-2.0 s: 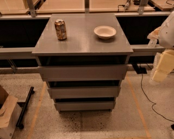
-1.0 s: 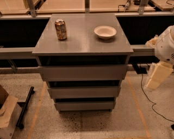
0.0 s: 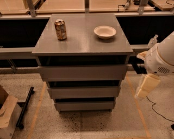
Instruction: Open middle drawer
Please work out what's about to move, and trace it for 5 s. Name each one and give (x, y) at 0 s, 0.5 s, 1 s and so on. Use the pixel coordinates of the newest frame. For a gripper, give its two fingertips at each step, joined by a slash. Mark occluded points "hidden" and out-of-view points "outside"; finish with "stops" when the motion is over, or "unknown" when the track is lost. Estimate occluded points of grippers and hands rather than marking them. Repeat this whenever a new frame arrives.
robot gripper: (137, 56)/(137, 98) (125, 64)/(124, 103) (111, 69)/(107, 103) (109, 71)/(106, 105) (107, 74)/(105, 106) (106, 77)/(105, 106) (105, 79)/(104, 108) (105, 80)/(104, 107) (105, 80)/(104, 106) (106, 81)/(103, 105) (106, 82)/(103, 105)

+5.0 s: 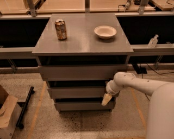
grey cabinet drawer: (84, 90) (84, 90) (84, 90) (84, 90) (84, 91) (84, 92) (84, 93) (84, 93) (84, 95) (84, 97) (84, 99)
robot gripper: (106, 82)/(103, 105) (106, 83)/(102, 105) (106, 84)/(101, 105) (107, 85)/(101, 102) (107, 86)/(102, 97) (107, 87)/(103, 95) (106, 88)/(103, 96) (106, 89)/(103, 98) (107, 93)/(103, 104) (108, 97)/(104, 114) (110, 101)/(105, 120)

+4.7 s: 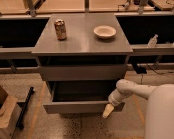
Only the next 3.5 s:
grey cabinet drawer: (84, 97) (84, 100) (84, 103) (84, 103) (85, 104) (84, 105) (84, 107) (84, 108)
robot gripper: (109, 99)/(104, 117) (110, 103)/(105, 121) (111, 107)/(106, 126) (111, 105)/(106, 127) (110, 104)/(105, 127) (111, 109)/(106, 132) (112, 113)/(108, 136) (114, 115)/(109, 137)

